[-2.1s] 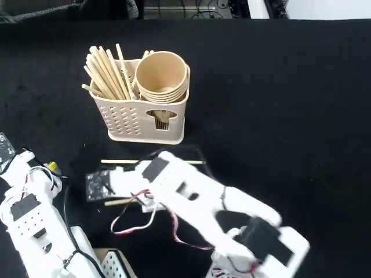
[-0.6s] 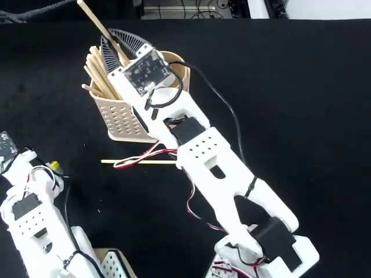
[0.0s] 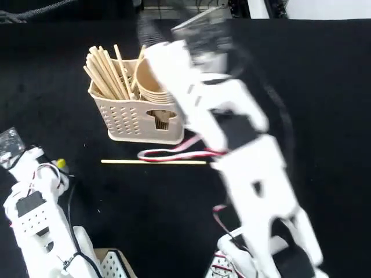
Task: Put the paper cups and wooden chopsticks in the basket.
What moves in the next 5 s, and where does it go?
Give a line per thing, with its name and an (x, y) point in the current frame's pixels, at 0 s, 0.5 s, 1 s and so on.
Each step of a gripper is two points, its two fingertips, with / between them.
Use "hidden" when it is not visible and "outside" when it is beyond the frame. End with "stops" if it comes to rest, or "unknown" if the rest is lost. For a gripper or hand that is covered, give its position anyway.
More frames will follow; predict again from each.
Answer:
wooden chopstick: (154, 162) (154, 162) (154, 162) (154, 162) (154, 162) (154, 162) (154, 163) (154, 164) (153, 160) (125, 109) (93, 43)
left gripper: (38, 175)/(44, 171) (78, 156)/(86, 156) (103, 157)/(110, 159) (93, 162)/(100, 162) (61, 168)/(68, 167) (36, 175)/(42, 172) (34, 183)/(40, 180) (32, 191)/(38, 188) (31, 196)/(37, 192) stops
right gripper: (141, 14)/(173, 2) (265, 88)/(293, 85) (253, 121)/(277, 117) (231, 151)/(248, 142) (202, 178)/(211, 164) (176, 198)/(179, 179) (164, 186)/(166, 173) (152, 174)/(153, 166) (141, 164)/(142, 158) (114, 111)/(118, 105) (85, 39)/(93, 33)

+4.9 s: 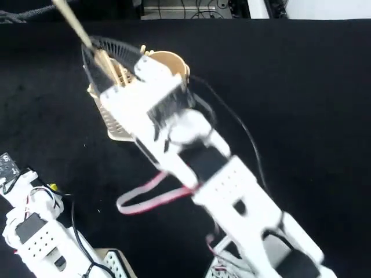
beige plastic basket: (140, 101) (140, 101) (140, 101) (140, 101) (140, 98) (138, 98) (135, 99) (122, 102) (79, 107) (76, 113) (76, 114)
wooden chopstick: (134, 79) hidden hidden (134, 79) (135, 74) (131, 75) (125, 78) (110, 81) (67, 85) (60, 94) (61, 94)
wooden chopstick: (90, 45) (107, 34) hidden (133, 80) (133, 75) (131, 76) (126, 80) (112, 83) (67, 86) (61, 96) (61, 97)
left gripper: (31, 196)/(37, 192) (31, 196)/(37, 192) (31, 196)/(37, 192) (26, 165)/(41, 159) (59, 108)/(83, 105) (74, 86)/(97, 85) (78, 88)/(92, 87) (71, 92)/(78, 91) (29, 102)/(36, 100) (25, 108)/(31, 106) (26, 109)/(32, 107)
right gripper: (83, 44)/(90, 38) (94, 21)/(101, 16) (97, 27)/(122, 10) (231, 21)/(261, 13) (273, 75)/(298, 75) (284, 100)/(307, 102) (275, 106)/(298, 107) (260, 109)/(281, 106) (221, 98)/(239, 88) (182, 93)/(193, 78) (166, 90)/(177, 74)

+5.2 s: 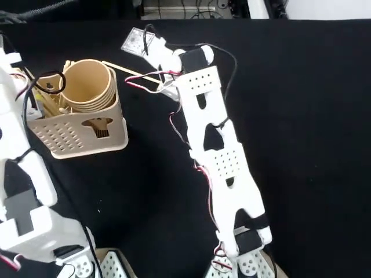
wooden chopstick: (61, 94) (61, 95) (58, 95) (54, 96) (53, 97) stops
wooden chopstick: (61, 97) (62, 97) (58, 97) (54, 98) (52, 99) stops
left gripper: (26, 109)/(32, 107) (24, 111)/(30, 108) (19, 113)/(26, 110) (17, 116)/(23, 113) (16, 117)/(22, 115) (16, 117)/(23, 115) (16, 117)/(22, 115) (15, 117)/(21, 115) (16, 118)/(23, 116) stops
right gripper: (161, 89)/(172, 73) (184, 84)/(195, 69) (153, 93)/(165, 78) (135, 94)/(148, 80) (143, 90)/(156, 75) (145, 91)/(158, 76) (144, 90)/(158, 76) (142, 87)/(156, 73) (140, 83)/(156, 71) (140, 84)/(156, 72) (141, 90)/(153, 80)

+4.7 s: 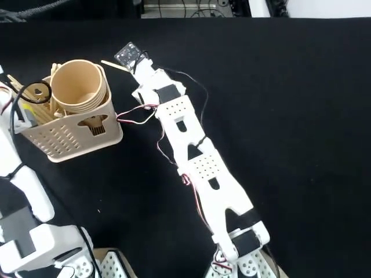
beige plastic basket: (71, 115) (72, 115) (72, 116) (72, 117) (71, 120) (70, 125) (67, 127) stops
wooden chopstick: (53, 98) (53, 99) (53, 99) (54, 100) (56, 105) (56, 109) (52, 111) (52, 111) hidden hidden hidden
wooden chopstick: (52, 101) (52, 101) (53, 102) (53, 103) (55, 107) (53, 111) (48, 114) (48, 114) hidden hidden hidden
wooden chopstick: (143, 75) (141, 87) (139, 99) (137, 109) (134, 110) (132, 108) (121, 82) (68, 63) (6, 74) (3, 63) (7, 74)
left gripper: (17, 119)/(24, 117) (18, 120)/(24, 118) (18, 121)/(25, 118) (18, 121)/(25, 118) (17, 121)/(27, 117) (10, 124)/(25, 117) (0, 127)/(13, 118) outside outside (5, 205)/(10, 200) (20, 213)/(25, 209)
right gripper: (141, 85)/(155, 73) (141, 94)/(151, 85) (141, 104)/(147, 97) (140, 112)/(143, 107) (137, 114)/(140, 109) (135, 111)/(138, 107) (122, 87)/(126, 82) (63, 67)/(69, 58) (0, 68)/(0, 57) (0, 57)/(0, 49) (0, 66)/(0, 58)

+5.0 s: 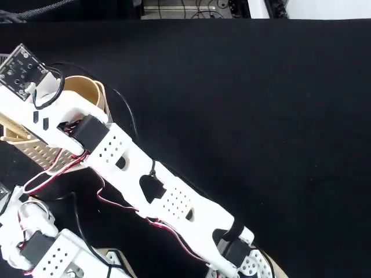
wooden chopstick: (7, 74) (25, 84) (32, 94) (22, 107) (12, 120) (2, 106) (22, 81) (30, 79) (31, 91) (31, 105) (31, 116)
left gripper: (20, 213)/(25, 209) (20, 213)/(25, 209) (20, 212)/(26, 208) (22, 210)/(27, 205) (24, 207)/(29, 203) stops
right gripper: (0, 66)/(0, 58) (12, 77)/(17, 68) (16, 89)/(23, 80) (10, 104)/(13, 95) (3, 119)/(4, 110) (0, 97)/(0, 88) (9, 73)/(13, 65) (16, 74)/(21, 68) (25, 61)/(31, 54) (36, 42)/(42, 35) (72, 37)/(79, 31)

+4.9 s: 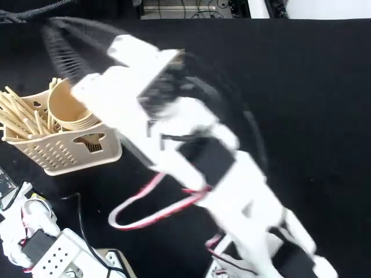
left gripper: (24, 206)/(30, 202) (29, 200)/(35, 196) (49, 191)/(55, 188) (54, 190)/(60, 188) stops
right gripper: (44, 27)/(51, 20) (182, 77)/(189, 74) (251, 129)/(258, 127) (258, 163)/(264, 163) (258, 171)/(264, 171) stops

